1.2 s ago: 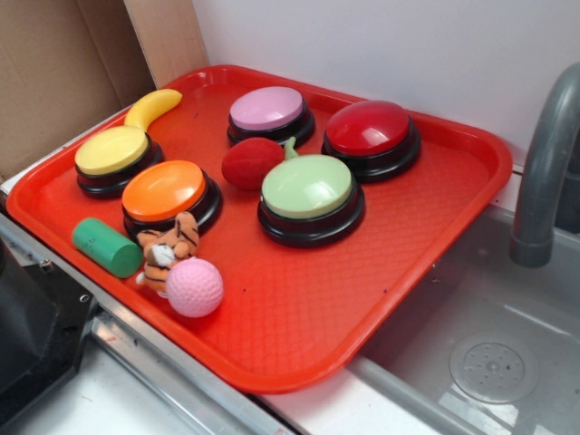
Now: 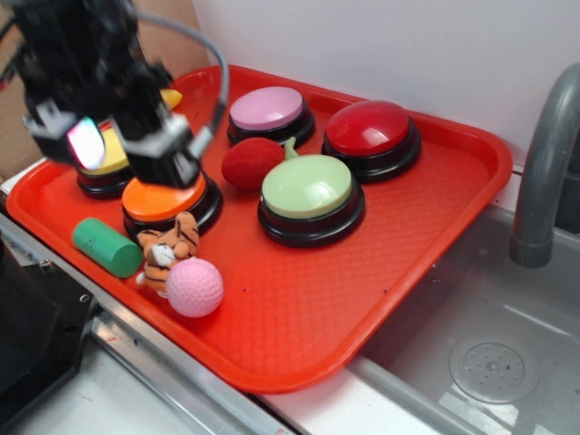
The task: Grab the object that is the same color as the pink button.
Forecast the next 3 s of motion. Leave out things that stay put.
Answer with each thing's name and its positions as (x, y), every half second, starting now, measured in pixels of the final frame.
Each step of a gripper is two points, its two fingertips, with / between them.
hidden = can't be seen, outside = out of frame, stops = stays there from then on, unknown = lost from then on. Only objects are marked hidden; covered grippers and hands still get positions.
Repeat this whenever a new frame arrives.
pink golf ball: (194, 287) (194, 287) (195, 292) (190, 288) (197, 213) (185, 118) (178, 61)
robot's right gripper: (105, 170)/(179, 183) (144, 257)/(223, 274) (173, 287)/(228, 298) (182, 288)/(222, 297) (189, 200)/(224, 207) (175, 77)/(206, 83) (156, 28)/(186, 33)

